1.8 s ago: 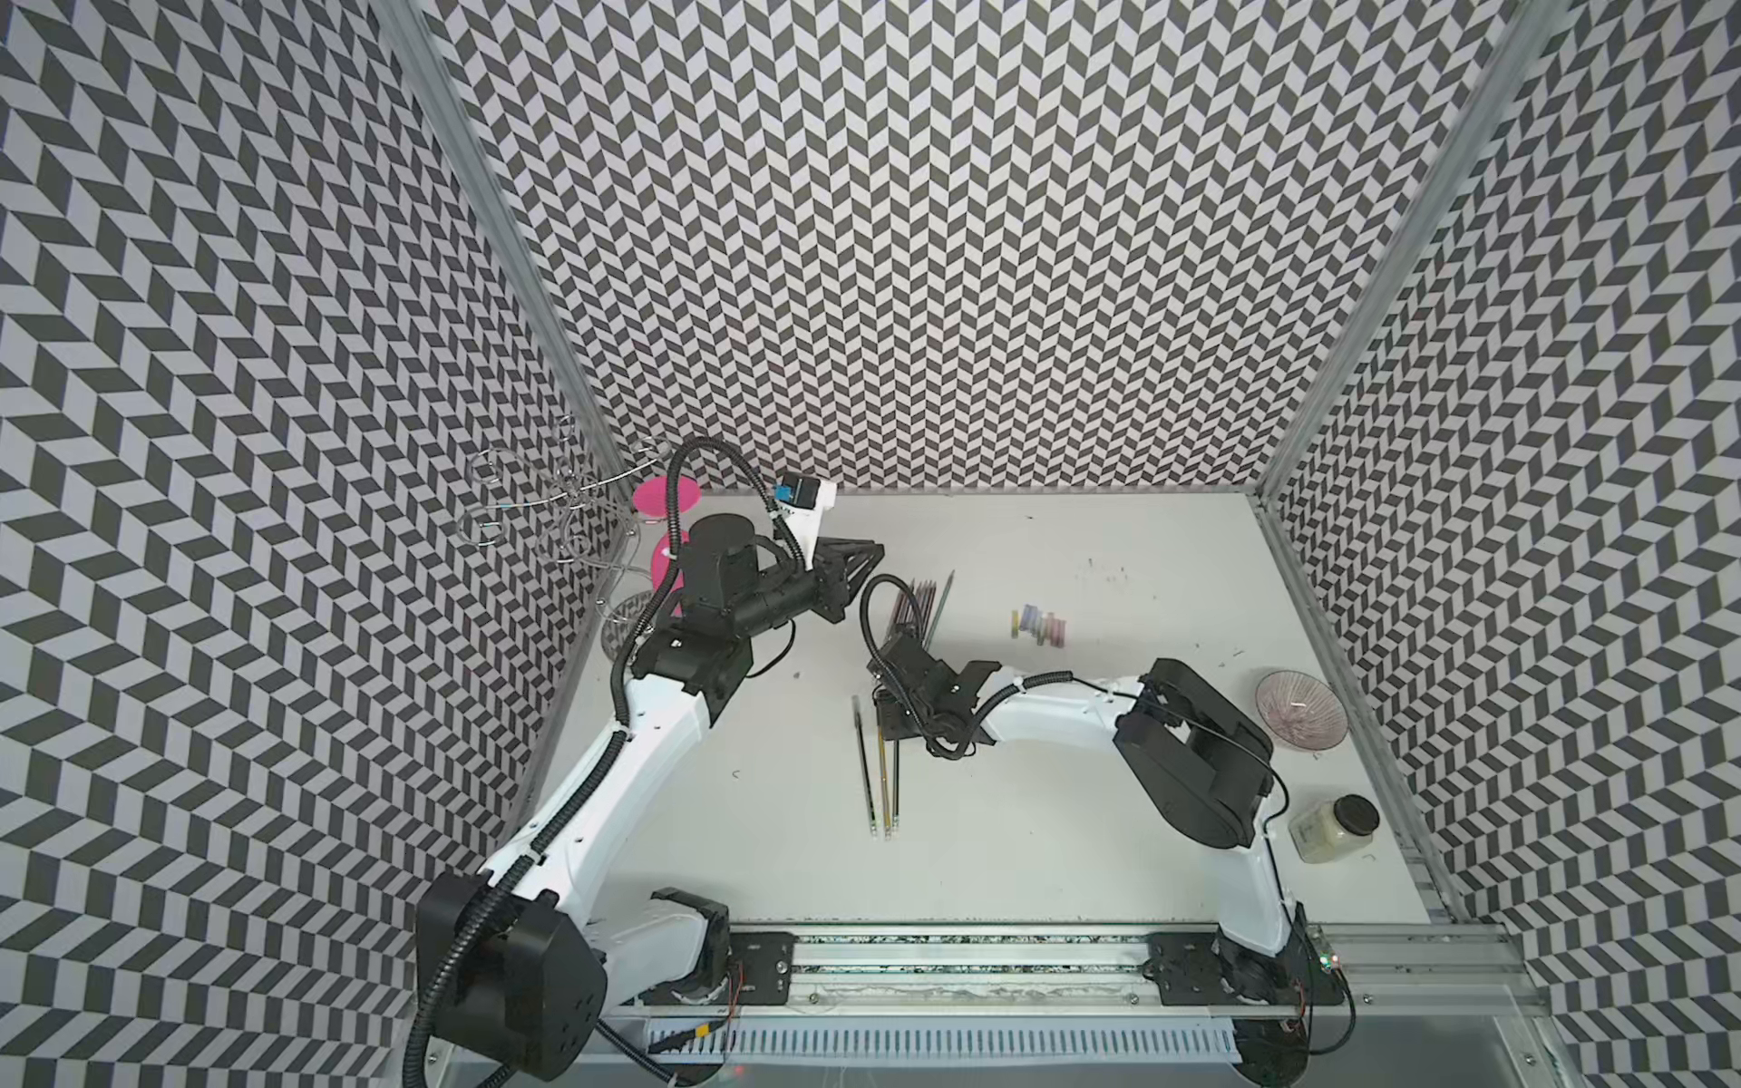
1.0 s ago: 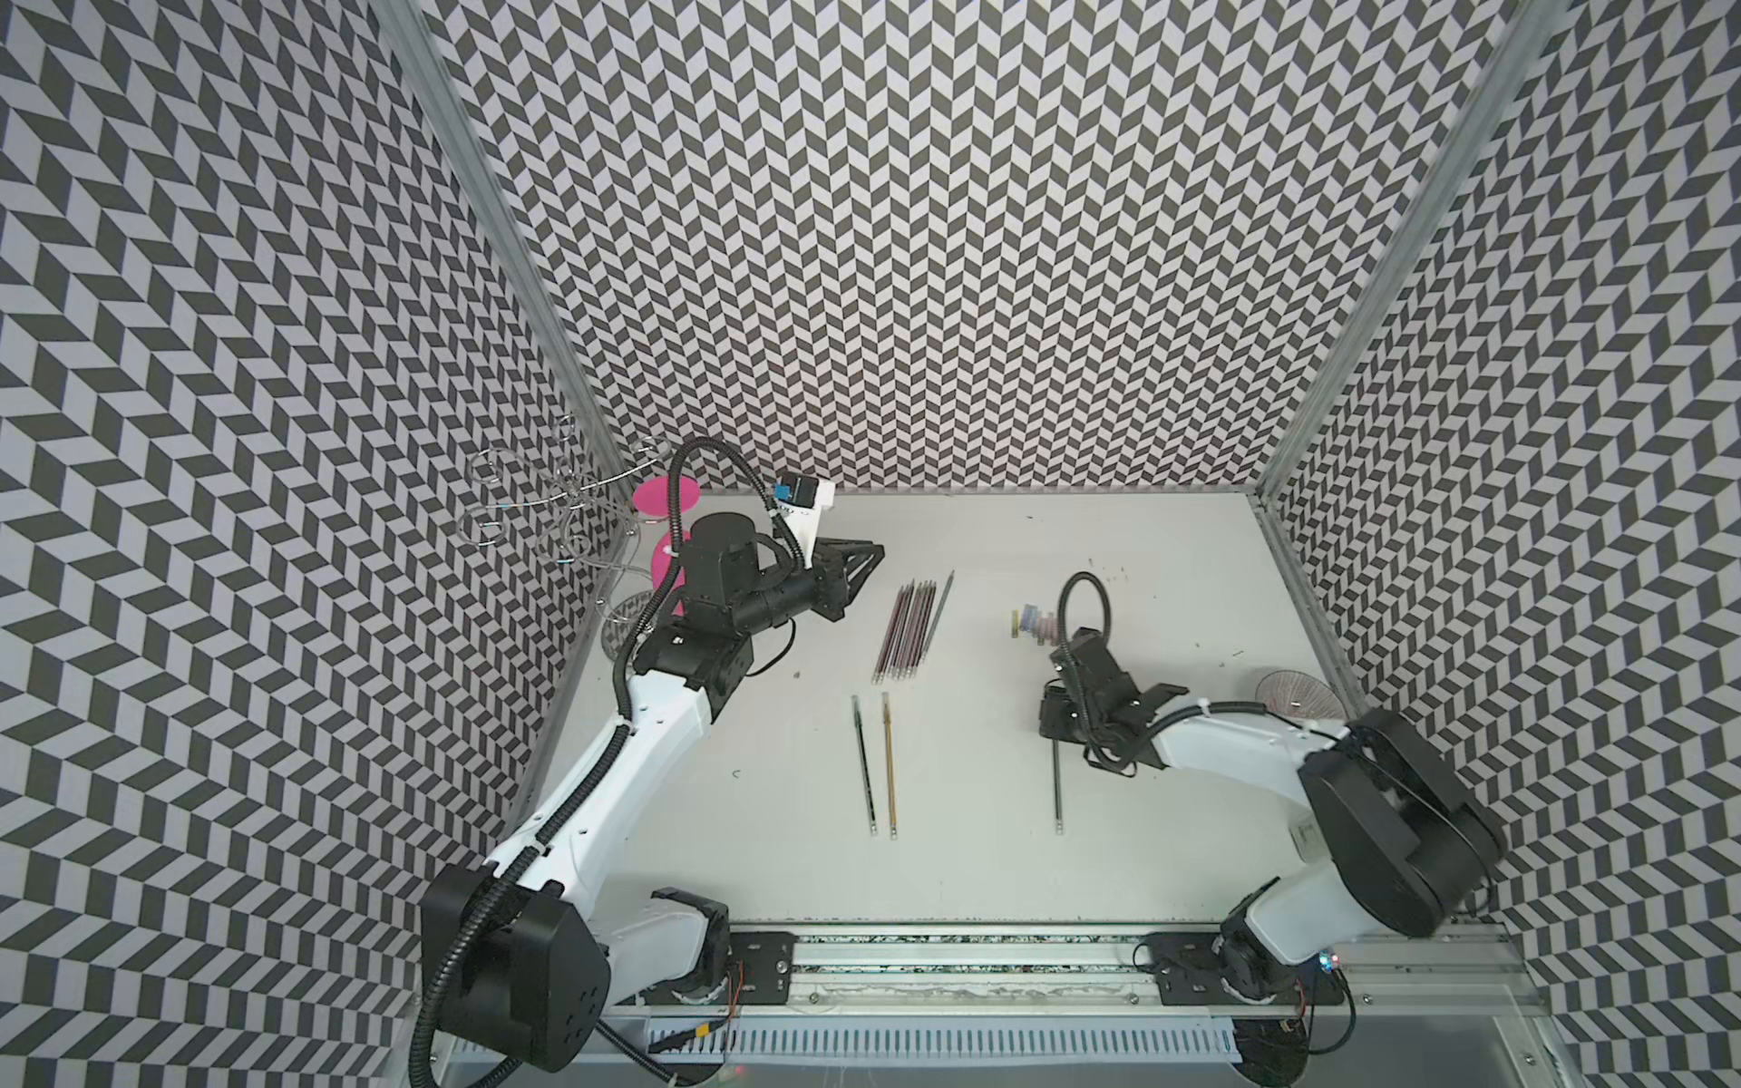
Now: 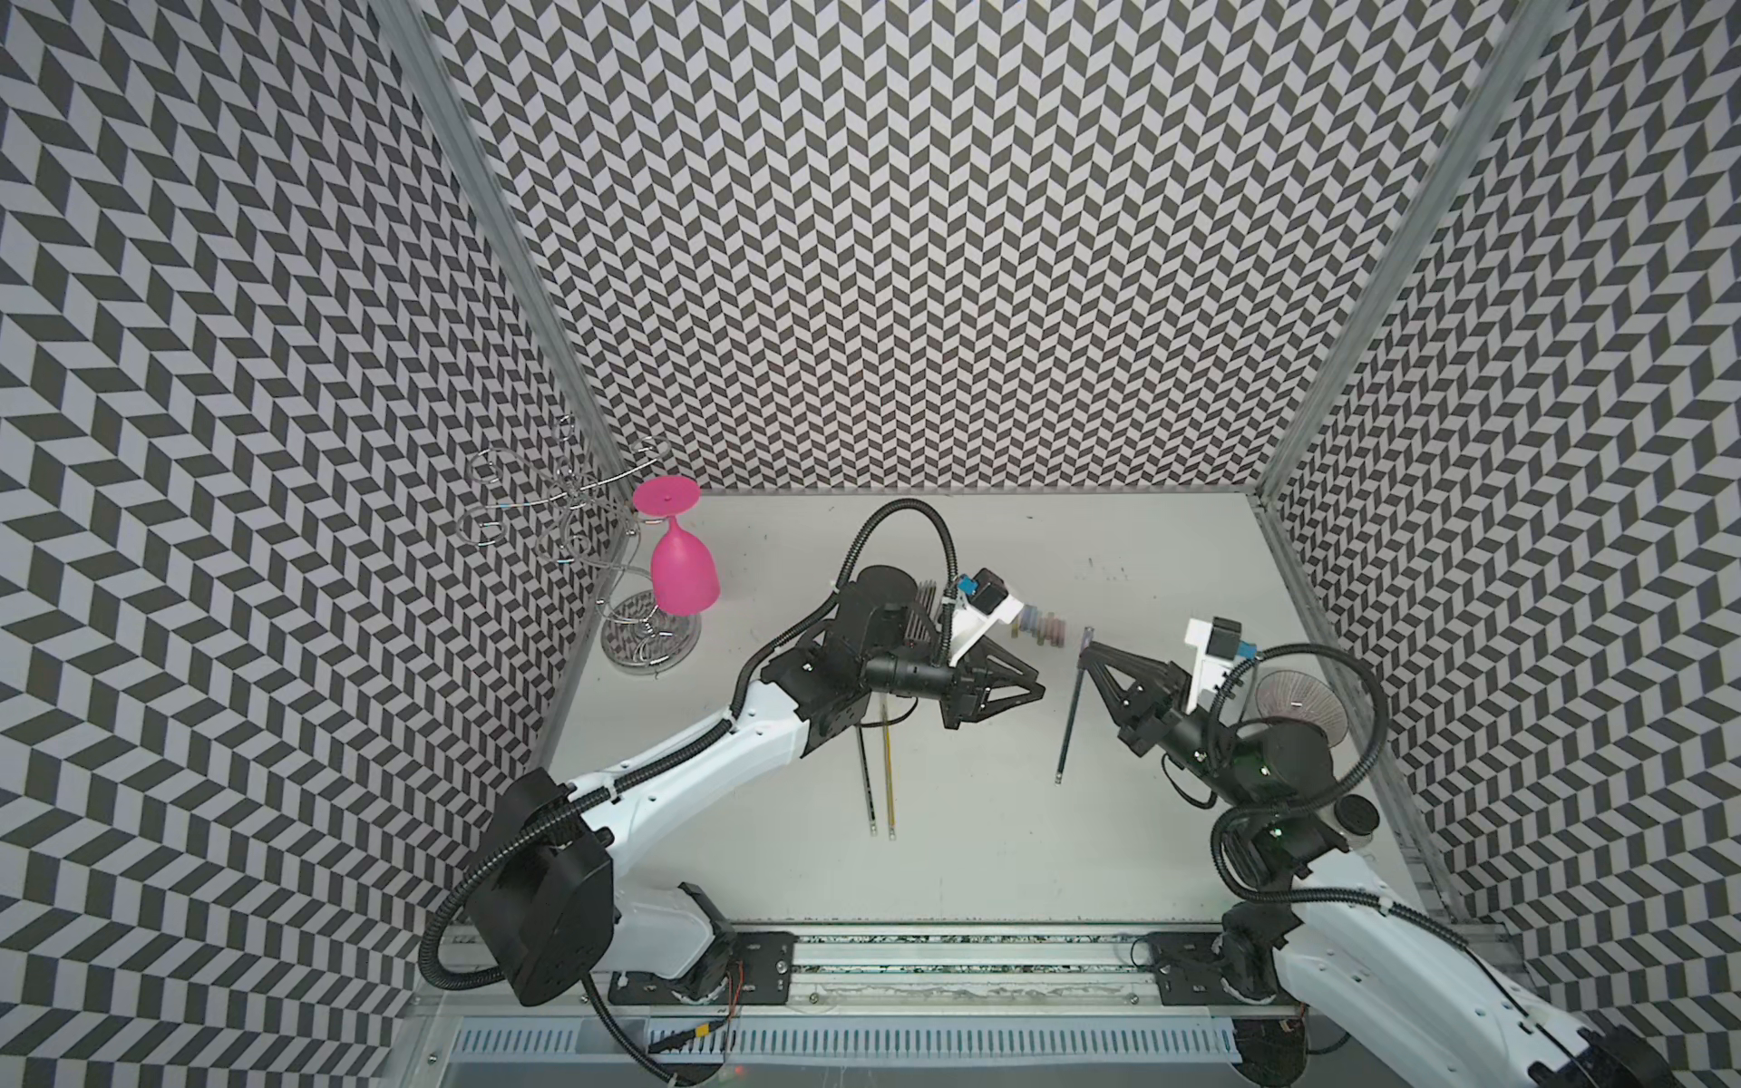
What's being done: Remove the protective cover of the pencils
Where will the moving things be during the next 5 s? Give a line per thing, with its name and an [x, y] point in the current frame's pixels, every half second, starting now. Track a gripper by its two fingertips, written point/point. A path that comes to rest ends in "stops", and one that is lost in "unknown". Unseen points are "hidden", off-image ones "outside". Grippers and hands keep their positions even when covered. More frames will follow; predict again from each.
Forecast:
dark blue pencil: [1075, 707] [1104, 710] [1090, 693] [1075, 675] [1059, 641] [1149, 632] hidden hidden hidden hidden hidden
robot's left gripper: [1037, 676]/[1043, 691] [1055, 711]/[1061, 728] [1059, 720]/[1065, 738] [1056, 709]/[1063, 728] [1050, 706]/[1057, 718] [1042, 686]/[1052, 707] [1026, 666]/[1037, 685] [1029, 674]/[1039, 692] [1033, 682]/[1043, 699] [1029, 678]/[1039, 695] [932, 580]/[947, 593]
robot's right gripper: [1084, 651]/[1086, 648] [1135, 673]/[1136, 668] [1099, 656]/[1100, 653] [1100, 638]/[1101, 635] [1104, 628]/[1105, 626] [1148, 635]/[1148, 634] [1162, 537]/[1189, 552] [1237, 561]/[1266, 591] [1281, 573]/[1306, 604] [1171, 563]/[1199, 584] [1025, 662]/[1049, 667]

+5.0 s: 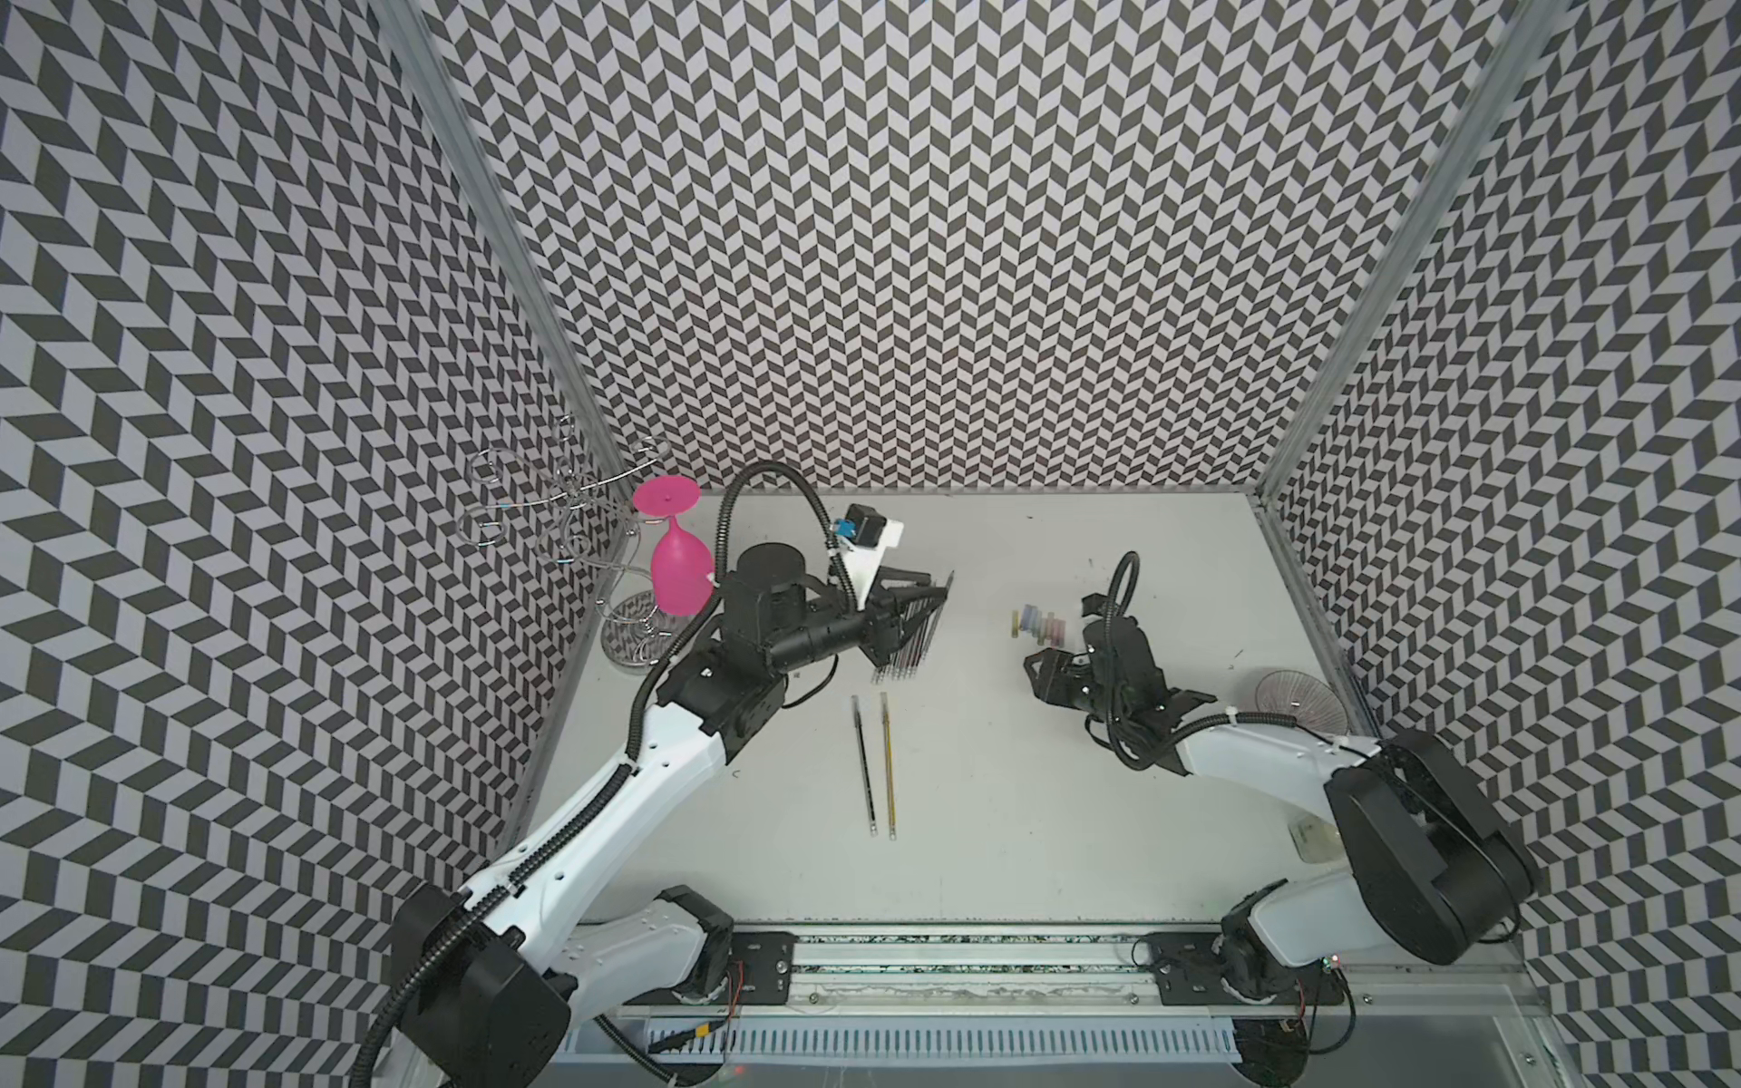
yellow pencil: [889, 764] [889, 764] [895, 766] [924, 775] [968, 748] [999, 690] [1014, 659] [1010, 659] [1009, 652] [1011, 648] [1003, 636]
clear pencil cap: [884, 702] [884, 702] hidden hidden hidden hidden [1025, 583] [1016, 583] [1010, 576] stops
robot's left gripper: [932, 580]/[947, 593] [868, 545]/[885, 554] [866, 542]/[881, 551] [866, 542]/[882, 551] [892, 560]/[908, 570] [997, 648]/[1008, 662] [1009, 663]/[1020, 677] [1012, 667]/[1022, 680] [1018, 665]/[1025, 677] [1019, 661]/[1024, 676] [1015, 663]/[1016, 665]
robot's right gripper: [1025, 662]/[1049, 667] [893, 720]/[920, 714] [875, 714]/[900, 708] [911, 727]/[915, 727] [1013, 677]/[1018, 678] [1036, 607]/[1038, 607] [1018, 615]/[1019, 614] [1013, 614]/[1015, 613] [1012, 608]/[1013, 606] [1011, 607]/[1012, 604] [1039, 612]/[1048, 592]

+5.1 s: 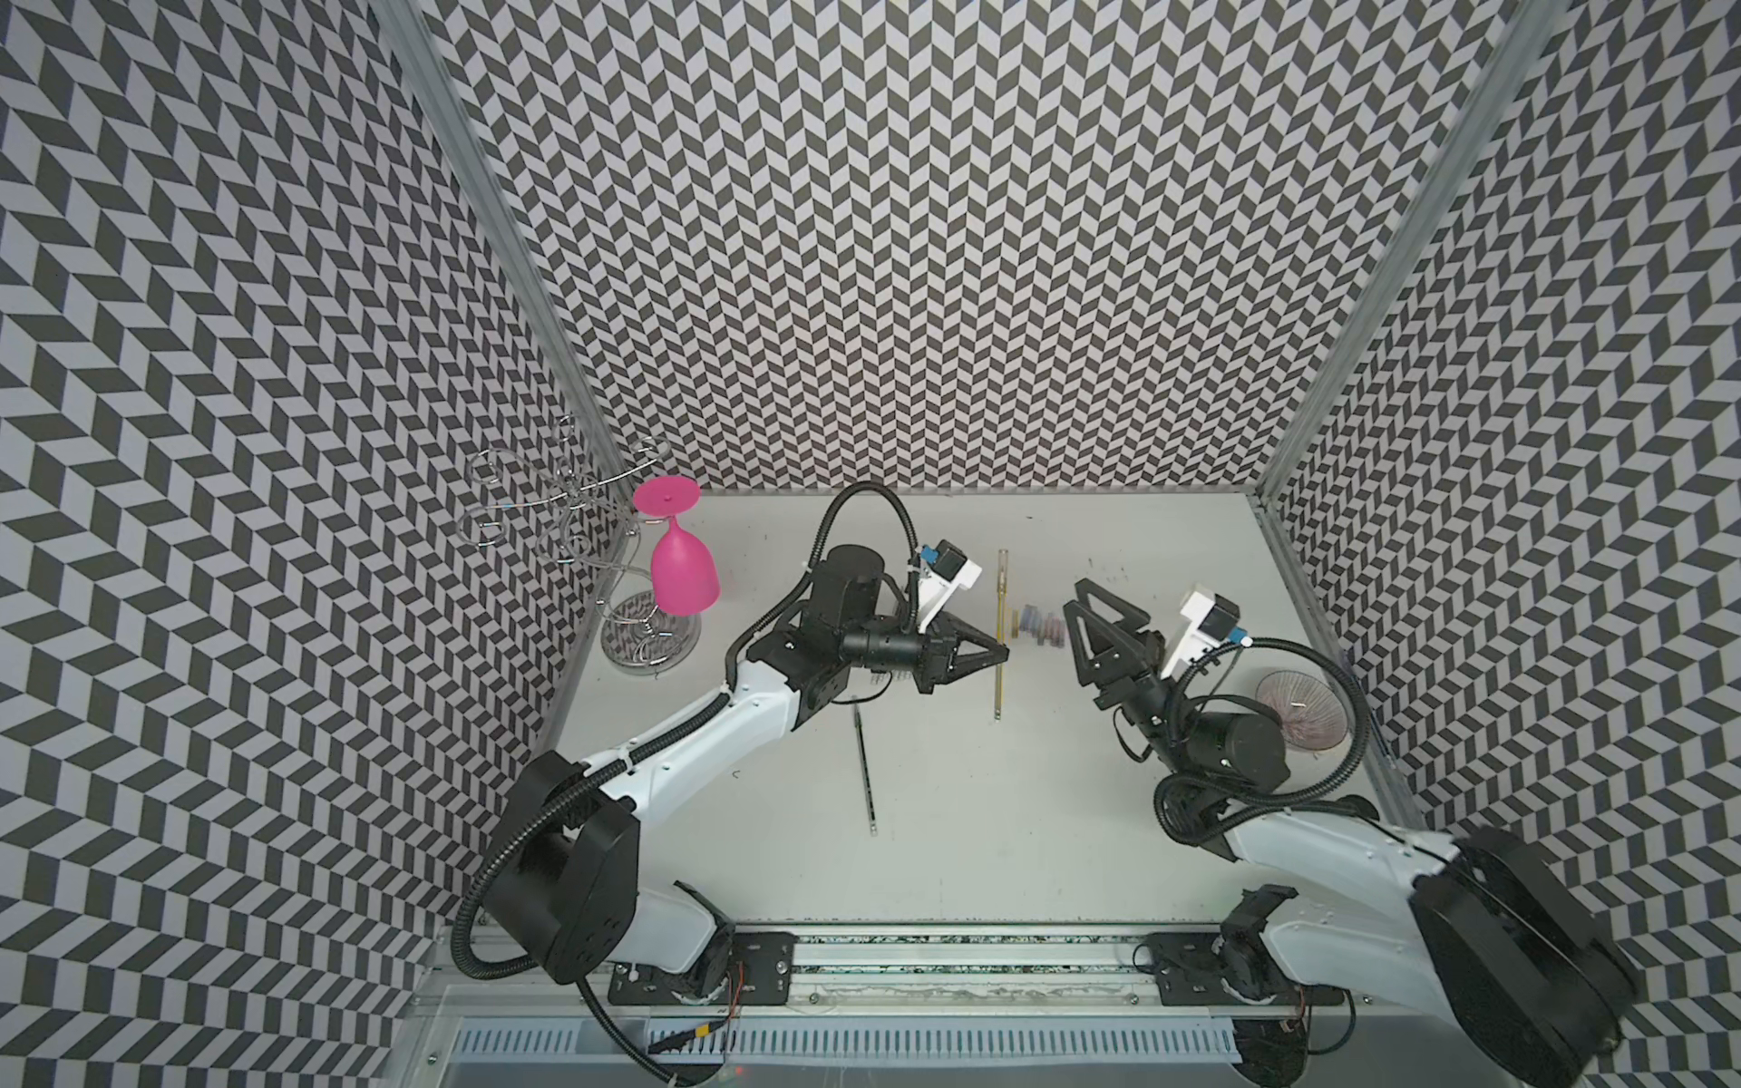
yellow pencil: [1001, 634] [996, 661] stops
clear pencil cap: [1004, 560] [1020, 609] [1032, 617] [1043, 625] [1051, 630] [1051, 622] [1054, 616] [1060, 620] [1077, 614] [1089, 612] [1079, 626]
robot's left gripper: [1005, 650]/[1006, 652] [994, 664]/[996, 666] [997, 686]/[999, 688] [995, 685]/[1013, 704] [1000, 689]/[1009, 698] [997, 688]/[999, 691] [995, 698]/[998, 700] stops
robot's right gripper: [1071, 601]/[1080, 583] [1046, 593]/[1070, 590] [1025, 630]/[1042, 630] [1022, 627]/[1026, 628] [1039, 620]/[1041, 621] [1052, 618]/[1061, 624] [1052, 611]/[1058, 616] [1047, 613]/[1050, 615] [1082, 586]/[1083, 588] [1088, 617]/[1092, 620] [1079, 625]/[1084, 628]

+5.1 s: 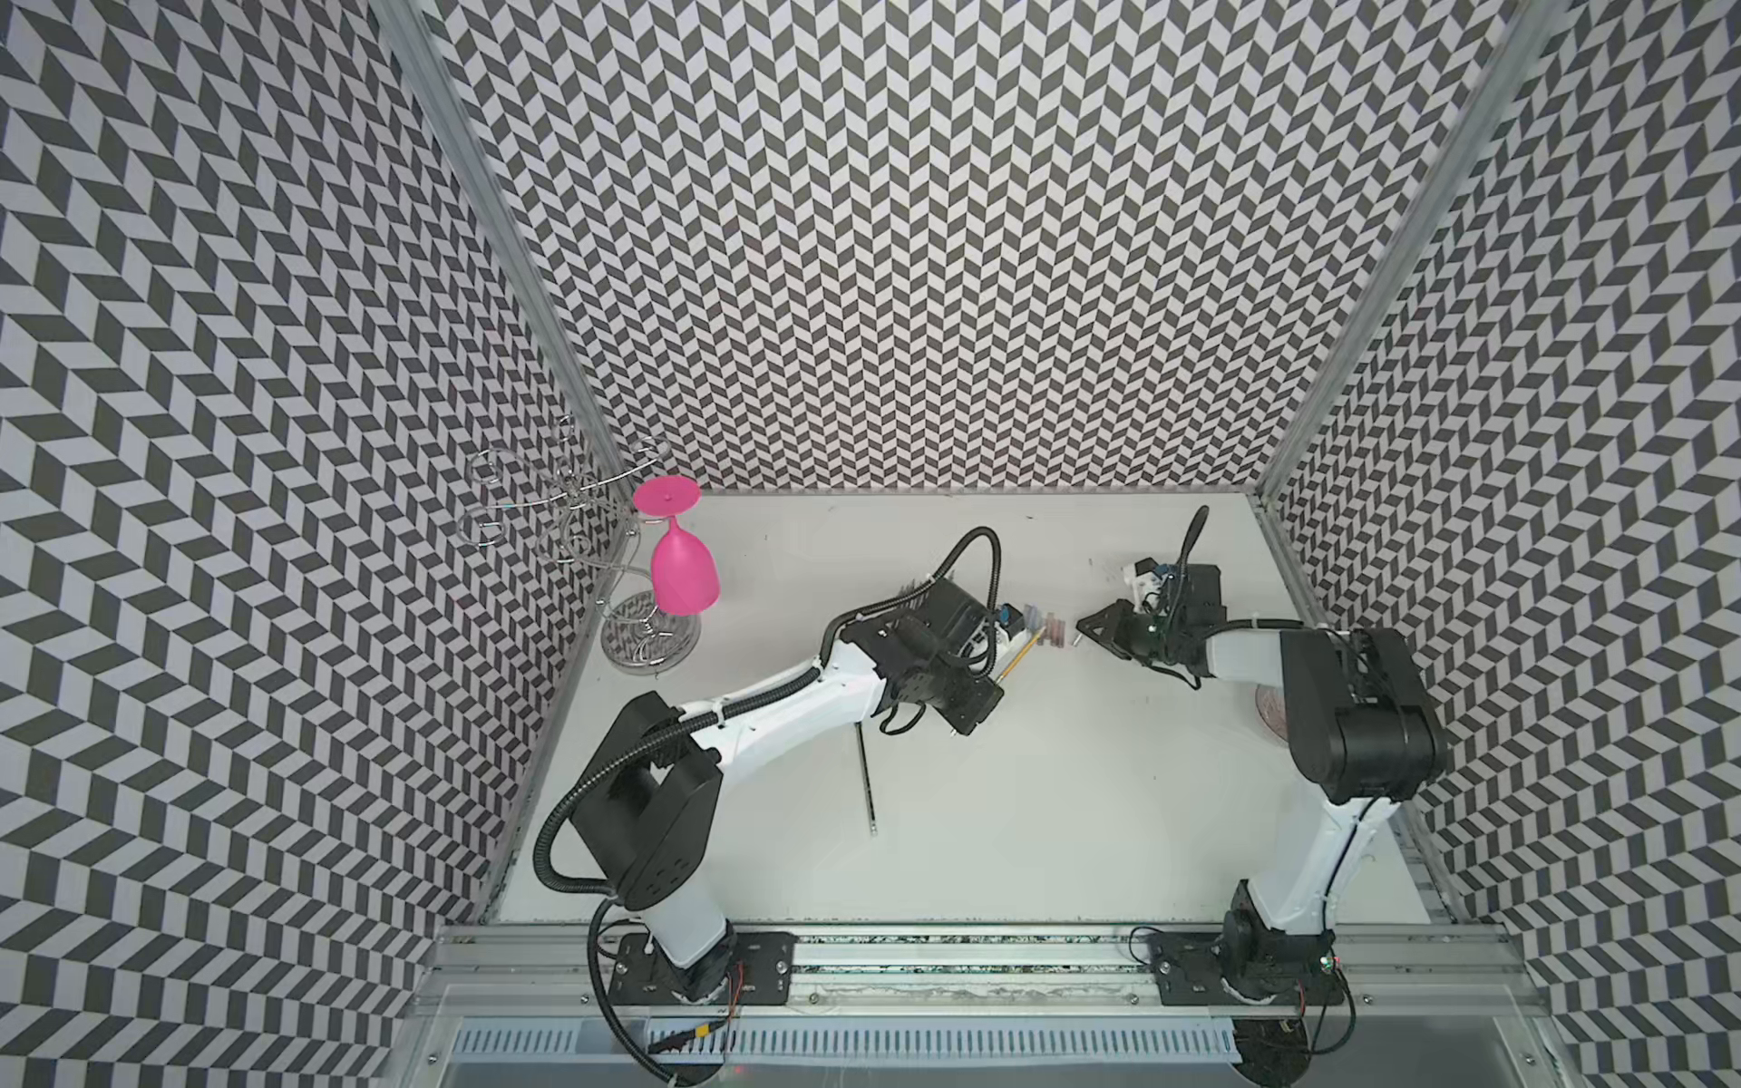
yellow pencil: [1006, 669] [982, 647] [911, 601] [862, 617] [880, 634] stops
dark green pencil: [865, 764] [865, 764] [865, 764] [865, 764] [865, 764] [865, 764] [865, 764] [864, 765] [864, 769] [910, 762] [1020, 747]
clear pencil cap: hidden [854, 704] [854, 704] [854, 704] [854, 704] [854, 704] hidden hidden hidden hidden [1055, 672]
robot's left gripper: [991, 702]/[993, 704] [973, 680]/[976, 681] [910, 637]/[912, 637] [864, 637]/[870, 638] [870, 644]/[879, 645] [910, 597]/[919, 601] [847, 672]/[860, 685] [832, 676]/[845, 690] [823, 672]/[837, 687] [847, 672]/[865, 691] [966, 766]/[986, 789]
robot's right gripper: [1078, 624]/[1083, 627] [1072, 622]/[1082, 629] [1074, 624]/[1084, 631] [1073, 622]/[1083, 629] [1073, 620]/[1082, 626] [970, 666]/[983, 665] [852, 709]/[872, 704] [845, 701]/[867, 697] [841, 722]/[849, 720] [901, 680]/[907, 680] [1047, 670]/[1050, 669]

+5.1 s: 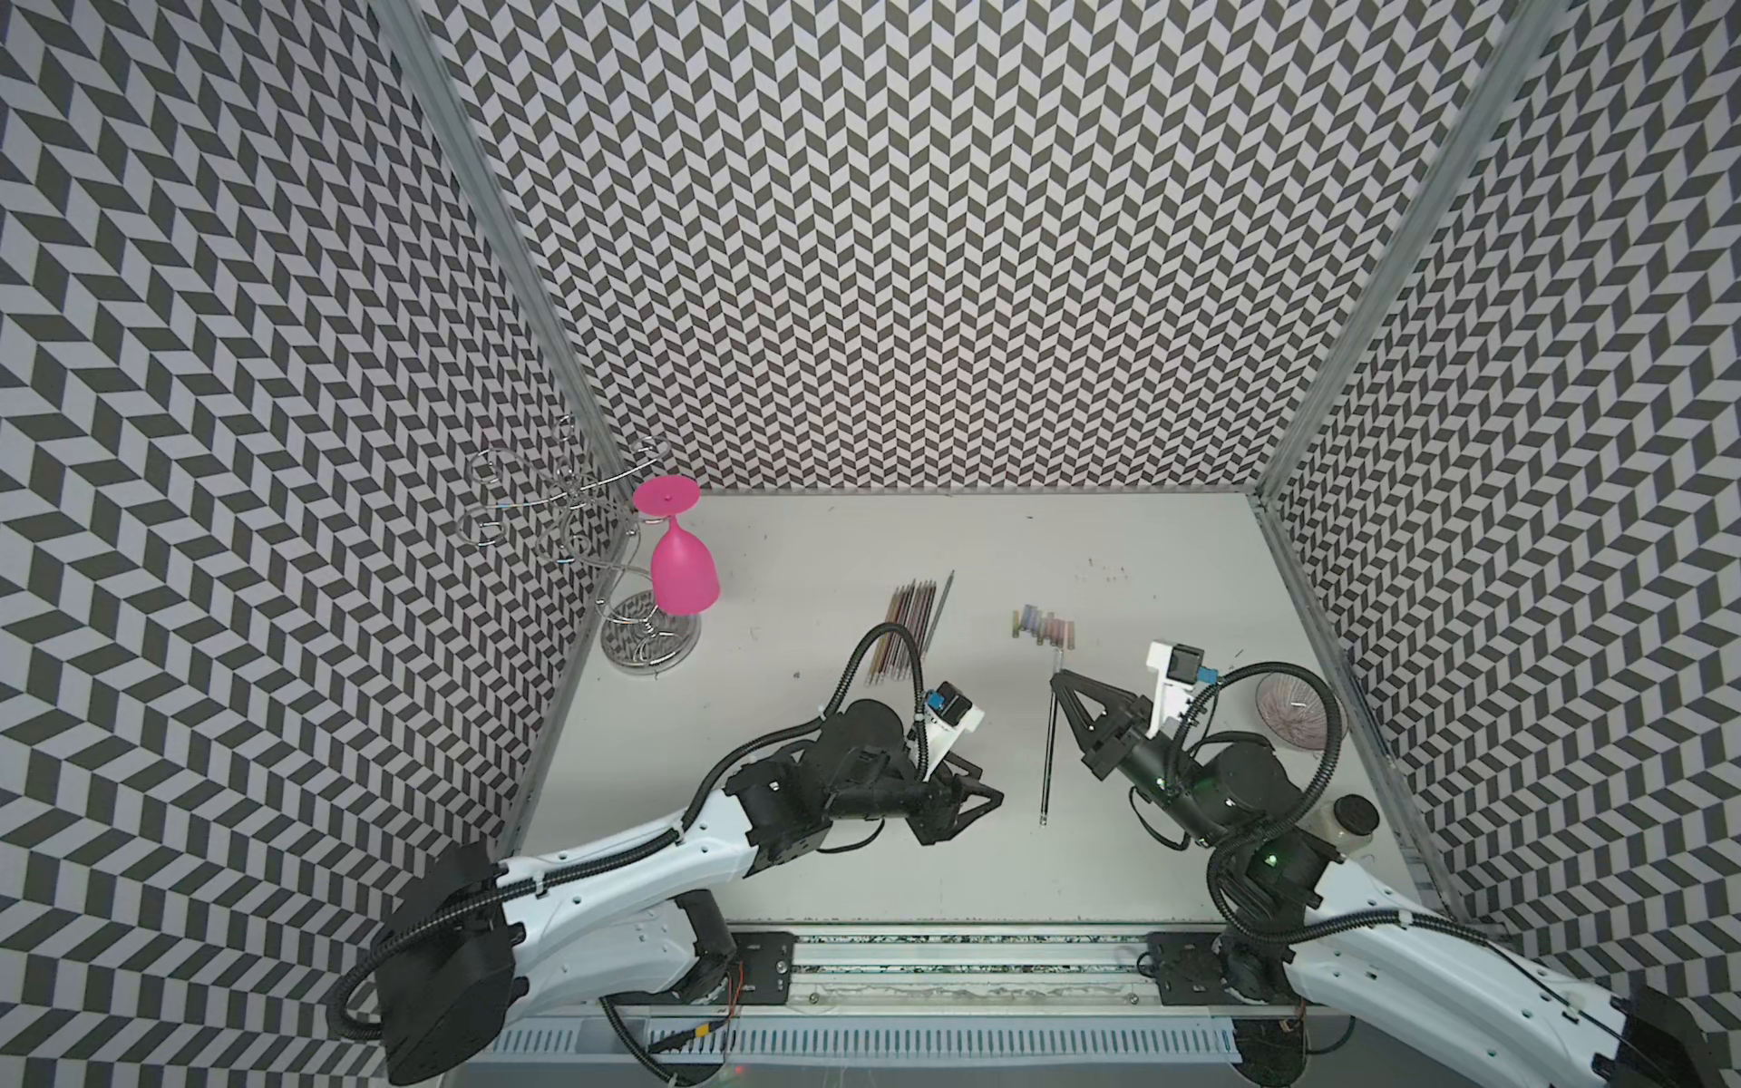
dark green pencil: [1050, 743] [1052, 754] [1061, 743] [1027, 749] [993, 756] [981, 758] [984, 756] [987, 754] [994, 749] [1000, 741] [995, 772]
clear pencil cap: [1055, 672] [1065, 681] [1083, 672] [1052, 685] [1021, 699] [1011, 703] [1014, 701] [1017, 699] [1024, 697] [1030, 690] [1047, 638]
robot's left gripper: [981, 774]/[1001, 798] [1034, 775]/[1053, 801] [1058, 790]/[1060, 792] [987, 761]/[989, 762] [972, 798]/[975, 800] [970, 797]/[972, 799] [971, 795]/[974, 797] [983, 783]/[985, 785] [990, 780]/[992, 782] stops
robot's right gripper: [1054, 679]/[1056, 677] [1063, 698]/[1064, 695] [1075, 692]/[1076, 689] [1078, 643]/[1094, 643] [1021, 671]/[1033, 668] [998, 706]/[1008, 704] [998, 702]/[1001, 702] [1013, 687]/[1015, 687] [1024, 684]/[1027, 684] stops

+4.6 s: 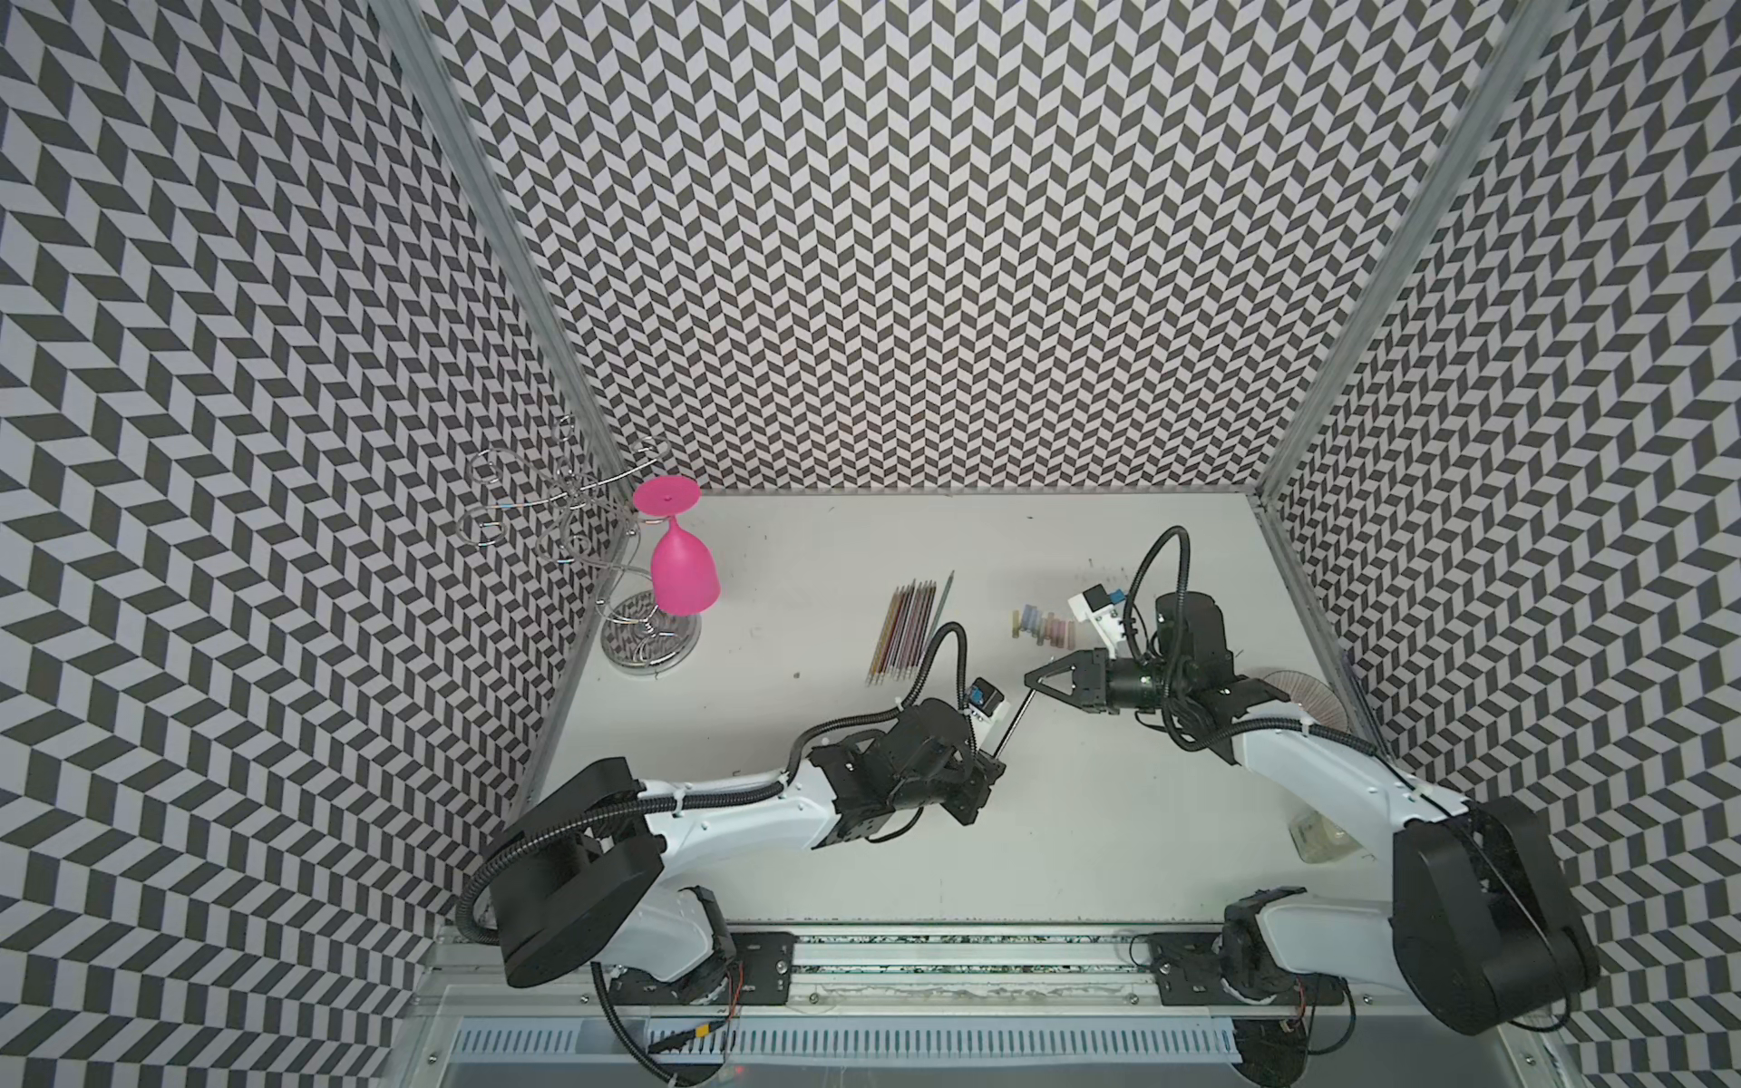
dark green pencil: [1001, 740] [993, 781] [982, 782] [963, 677] [941, 591] [928, 605] [919, 604] [896, 598] [876, 620] [865, 645] [865, 645]
clear pencil cap: [1031, 688] [1050, 626] [1060, 604] [1075, 616] [1088, 626] [1085, 632] stops
robot's left gripper: [996, 773]/[998, 774] [991, 779]/[994, 781] [962, 840]/[965, 842] [956, 693]/[958, 694] [926, 646]/[928, 647] [913, 657]/[915, 658] [912, 657]/[915, 658] [901, 652]/[903, 653] [851, 659]/[854, 660] [852, 666]/[863, 668] [858, 667]/[868, 669]
robot's right gripper: [1029, 675]/[1031, 676] [1031, 659]/[1034, 661] [1058, 591]/[1062, 592] [1077, 618]/[1083, 619] [1091, 622]/[1096, 624] [1088, 627]/[1093, 629] stops

